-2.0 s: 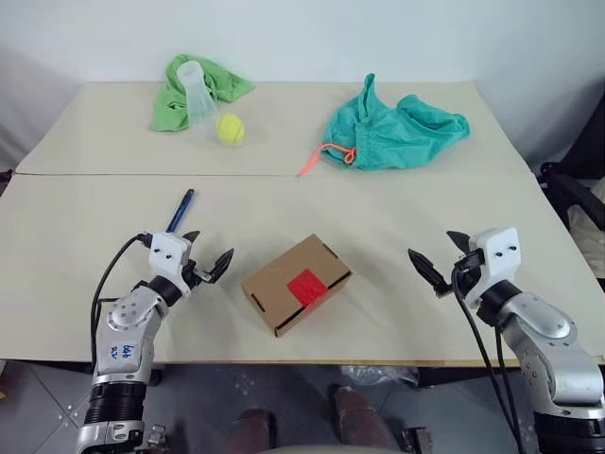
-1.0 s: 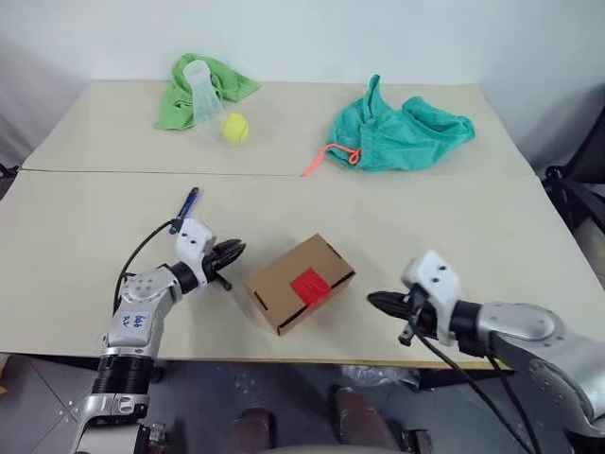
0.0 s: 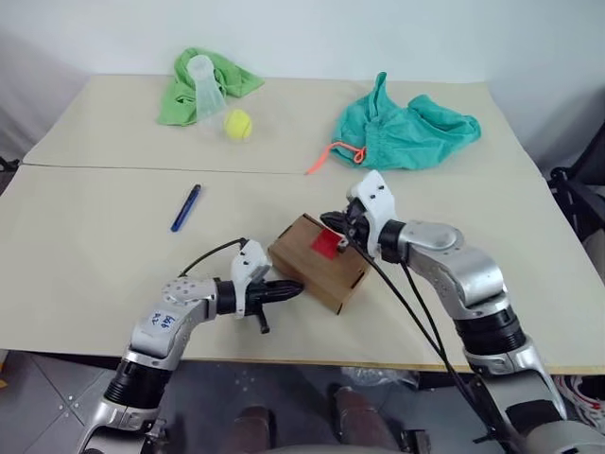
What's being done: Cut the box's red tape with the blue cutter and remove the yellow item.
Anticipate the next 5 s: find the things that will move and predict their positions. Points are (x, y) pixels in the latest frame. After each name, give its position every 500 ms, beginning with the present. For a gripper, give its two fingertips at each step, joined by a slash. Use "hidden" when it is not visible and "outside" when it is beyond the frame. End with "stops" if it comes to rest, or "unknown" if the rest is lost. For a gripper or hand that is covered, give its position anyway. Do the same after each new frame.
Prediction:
cardboard box with red tape: (320, 263) (329, 264) (329, 262) (333, 274) (338, 277) (339, 278) (343, 279) (340, 279) stops
blue cutter: (186, 208) (197, 206) (198, 206) (200, 205) (200, 205) (200, 205) (204, 203) (201, 204) (196, 203) (205, 243) (219, 292)
left gripper: (302, 285)/(303, 288) (253, 258)/(255, 262) (280, 239)/(281, 243) (283, 249)/(284, 254) (239, 226)/(255, 228) (180, 194)/(217, 191) (163, 208)/(201, 209) (187, 212)/(204, 214) (189, 214)/(195, 216) (196, 249)/(200, 254) (208, 293)/(210, 302)
right gripper: (322, 215)/(320, 219) (401, 228)/(398, 232) (372, 288)/(369, 292) (368, 304)/(365, 307) (380, 272)/(371, 289) (391, 231)/(375, 263) (389, 214)/(372, 253) (389, 213)/(372, 253) (389, 213)/(373, 253) (352, 228)/(337, 272) (304, 248)/(292, 296)

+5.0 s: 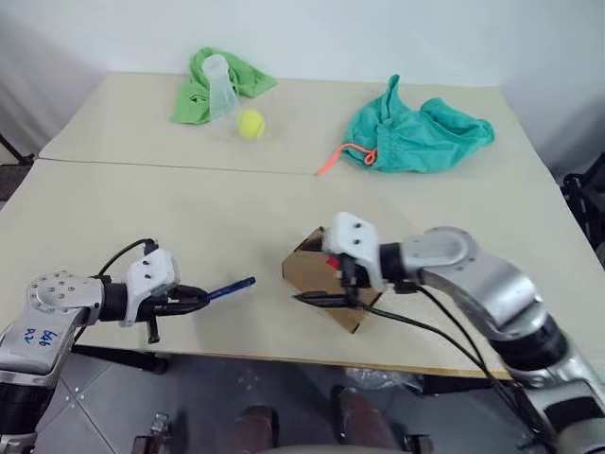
blue cutter: (219, 292) (235, 313) (240, 318) (241, 317) (241, 316) (242, 257) (257, 225) (269, 224) (282, 214) (311, 189) (369, 178)
left gripper: (208, 293)/(210, 302) (221, 312)/(222, 321) (225, 316)/(226, 325) (224, 315)/(225, 324) (224, 314)/(225, 323) (228, 261)/(230, 268) (249, 223)/(253, 232) (264, 220)/(267, 230) (256, 218)/(264, 235) (233, 212)/(254, 244) (291, 215)/(308, 245)
right gripper: (304, 248)/(292, 296) (269, 281)/(265, 312) (263, 292)/(263, 321) (253, 298)/(254, 323) (242, 300)/(244, 324) (266, 242)/(259, 254) (295, 190)/(271, 215) (287, 206)/(269, 220) (290, 203)/(286, 209) (317, 179)/(314, 185) (378, 172)/(376, 178)

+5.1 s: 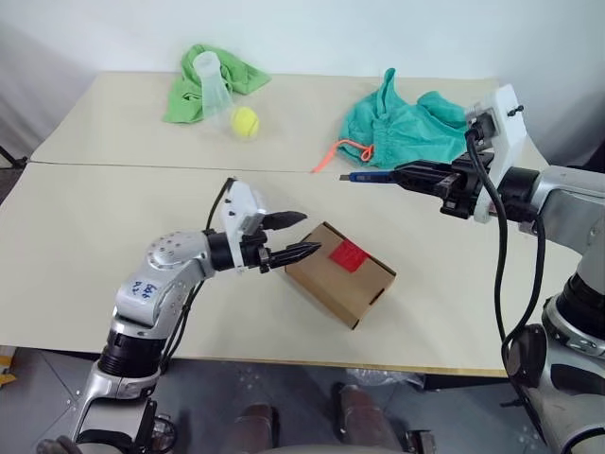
blue cutter: (382, 177) (385, 200) (376, 216) (369, 227) (370, 227) (373, 225) (375, 228) (376, 231) stops
left gripper: (307, 217)/(321, 245) (322, 248)/(324, 253) (325, 251)/(326, 255) (327, 252)/(327, 255) stops
right gripper: (392, 171)/(390, 178) (395, 193)/(392, 201) (386, 208)/(383, 216) (379, 219)/(375, 228) (380, 219)/(376, 228) (383, 218)/(379, 227) (384, 222)/(380, 230) (386, 226)/(382, 234) (387, 227)/(383, 235) stops

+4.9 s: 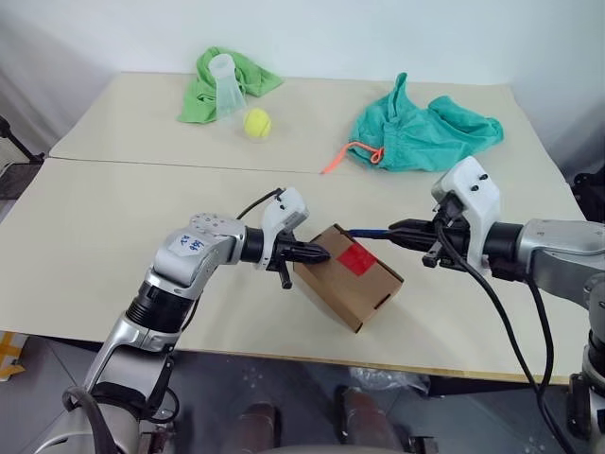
cardboard box with red tape: (348, 278) (348, 278) (352, 274) (353, 273) (356, 271) (357, 270) (358, 269) (361, 270) stops
blue cutter: (379, 234) (383, 235) (385, 232) (387, 232) (388, 233) (388, 234) (387, 234) (380, 216) (383, 229) (385, 229) (388, 224)
right gripper: (389, 228)/(386, 236) (394, 230)/(390, 237) (397, 227)/(394, 235) (399, 226)/(395, 235) (399, 228)/(395, 236) (399, 230)/(394, 239) (398, 231)/(393, 239) (394, 212)/(389, 222) (396, 226)/(391, 234) (398, 226)/(393, 235) (401, 221)/(395, 230)

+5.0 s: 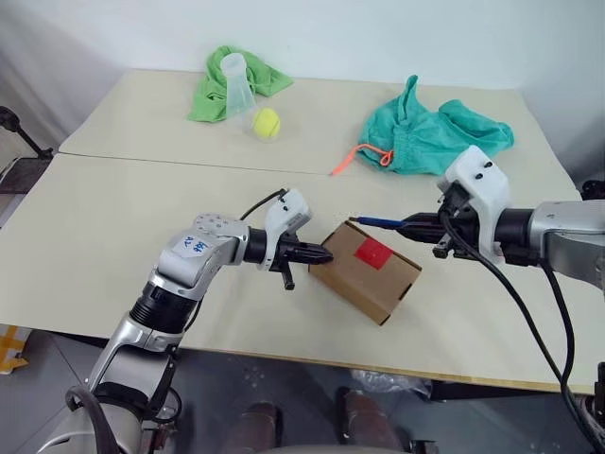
blue cutter: (388, 224) (391, 234) (392, 234) (397, 233) (399, 236) (394, 231) (398, 237) (400, 240) (402, 240) (405, 241) (415, 247)
left gripper: (332, 255)/(333, 259) (332, 255)/(333, 259) (332, 255)/(333, 259) (332, 255)/(333, 259) (332, 255)/(333, 259) (332, 255)/(333, 259) (332, 255)/(333, 259) (332, 255)/(333, 259) (333, 255)/(334, 258) (340, 254)/(341, 257) (347, 253)/(347, 257)
right gripper: (401, 221)/(395, 230) (404, 232)/(398, 239) (405, 232)/(399, 239) (410, 231)/(405, 238) (412, 234)/(406, 242) (408, 229)/(403, 236) (411, 236)/(405, 243) (415, 238)/(409, 245) (419, 237)/(413, 244) (422, 237)/(416, 245) (435, 246)/(428, 255)

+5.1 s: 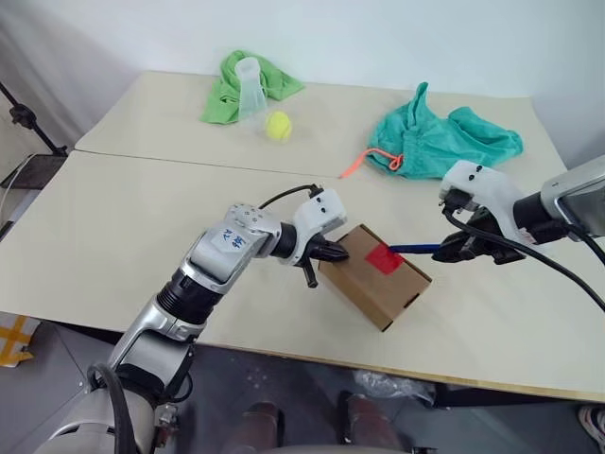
cardboard box with red tape: (374, 277) (378, 278) (379, 278) (376, 277) (369, 274) (367, 273) (368, 273) (360, 271) (353, 270) stops
blue cutter: (418, 249) (444, 264) (464, 258) (465, 253) (464, 275) (465, 280) (469, 282) hidden hidden hidden hidden
left gripper: (348, 253)/(348, 257) (351, 253)/(351, 258) (352, 253)/(352, 258) (351, 250)/(351, 255) (328, 261)/(328, 266) (308, 280)/(308, 284) (321, 278)/(321, 282) (324, 262)/(324, 266) (326, 247)/(326, 251) (334, 251)/(334, 254) (343, 253)/(343, 257)
right gripper: (438, 249)/(431, 257) (466, 263)/(459, 273) (484, 261)/(477, 270) (482, 264)/(475, 270) (478, 256)/(464, 264) (457, 228)/(442, 239) (404, 254)/(401, 258) (396, 259)/(393, 264) (389, 264)/(386, 270) (400, 260)/(387, 270) (412, 253)/(387, 270)

